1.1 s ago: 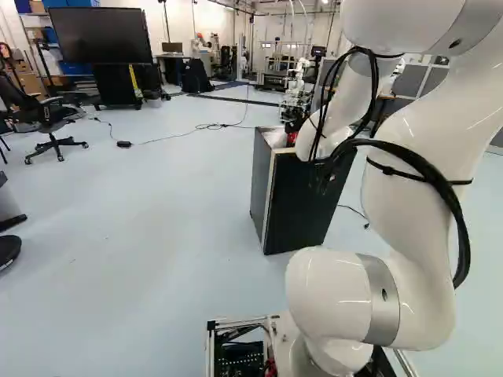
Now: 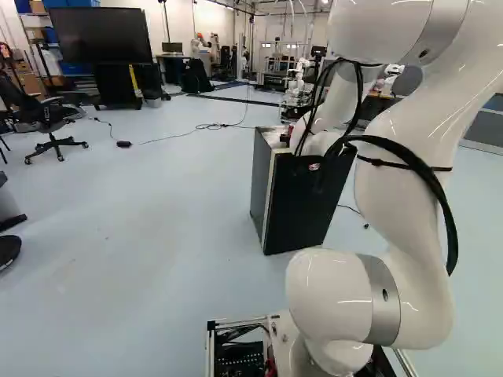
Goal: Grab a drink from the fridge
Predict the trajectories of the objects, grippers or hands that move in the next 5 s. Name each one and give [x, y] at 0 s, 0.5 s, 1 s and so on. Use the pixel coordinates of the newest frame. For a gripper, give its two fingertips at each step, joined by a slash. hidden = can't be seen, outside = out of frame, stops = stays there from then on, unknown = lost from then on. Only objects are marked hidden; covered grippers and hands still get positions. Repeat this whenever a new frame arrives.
red drink can: [294, 136] hidden hidden hidden hidden hidden hidden hidden [288, 123] [285, 129] [283, 141]
robot gripper: [283, 137]/[313, 137] [280, 137]/[309, 137] [279, 137]/[308, 137] [283, 137]/[304, 137] [286, 135]/[301, 135] [285, 130]/[299, 130] [284, 126]/[298, 126] [283, 124]/[297, 124] [281, 124]/[296, 124] [278, 131]/[293, 131] [274, 143]/[291, 143]

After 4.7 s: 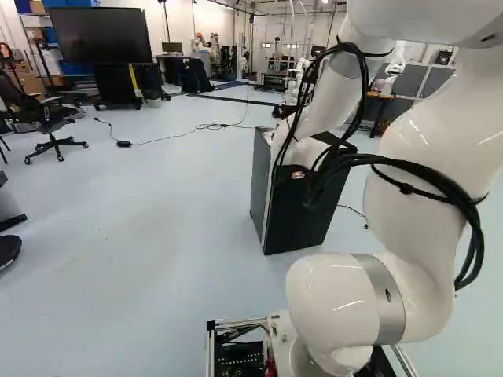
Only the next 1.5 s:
red drink can: [284, 133] [281, 146] [280, 157] [279, 161]
robot gripper: [277, 134]/[292, 134] [273, 148]/[290, 148] [271, 159]/[288, 159] [270, 164]/[288, 164]

